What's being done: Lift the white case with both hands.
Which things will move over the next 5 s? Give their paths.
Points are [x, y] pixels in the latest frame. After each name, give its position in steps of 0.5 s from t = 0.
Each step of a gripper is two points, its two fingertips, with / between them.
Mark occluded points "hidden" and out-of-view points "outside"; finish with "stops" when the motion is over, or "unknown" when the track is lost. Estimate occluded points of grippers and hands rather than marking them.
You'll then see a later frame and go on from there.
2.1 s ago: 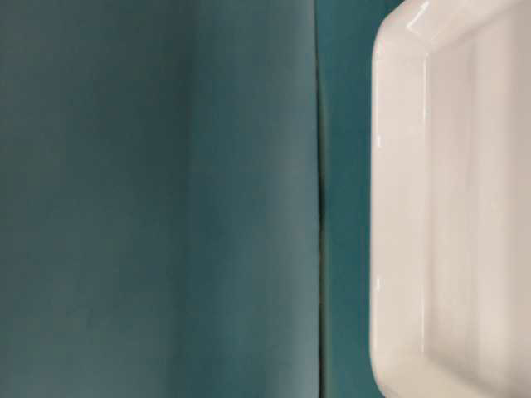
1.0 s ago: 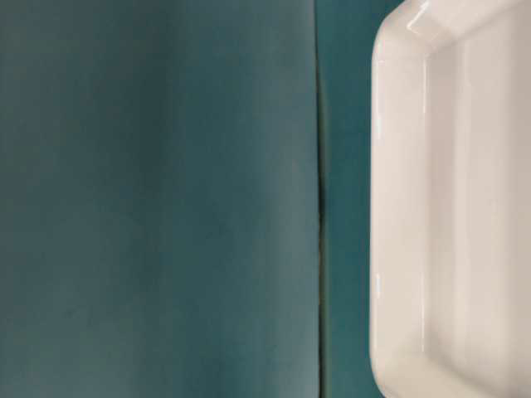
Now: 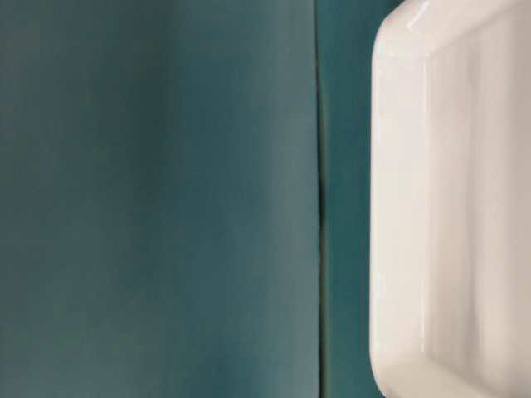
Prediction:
white plastic case: [456, 201] [456, 201] [456, 201] [455, 201] [451, 201] [447, 201] [399, 200] [323, 199] [218, 192] [94, 170] [29, 149]
left gripper: outside outside outside [390, 388]/[400, 396] [399, 391]/[403, 396] [409, 394]/[406, 396] outside outside [135, 386]/[134, 396] outside outside
right gripper: outside outside outside [397, 29]/[407, 24] [413, 18]/[422, 14] [429, 7]/[438, 4] outside outside outside outside outside

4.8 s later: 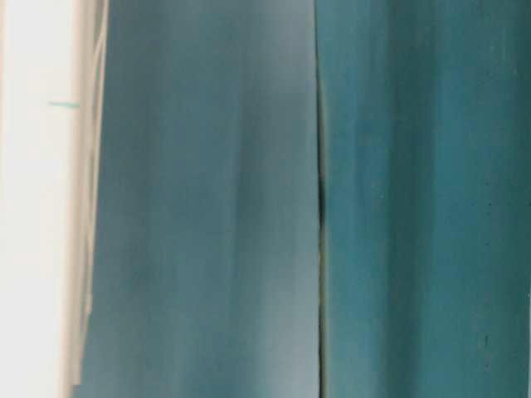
white plastic case: [43, 158] [8, 137] [26, 154] [44, 171] [208, 178] [333, 189] [403, 192] [431, 192] [447, 196] [456, 199] [456, 199]
left gripper: outside outside outside outside [202, 384]/[199, 394] outside outside [400, 396]/[395, 396] outside outside [434, 392]/[441, 396]

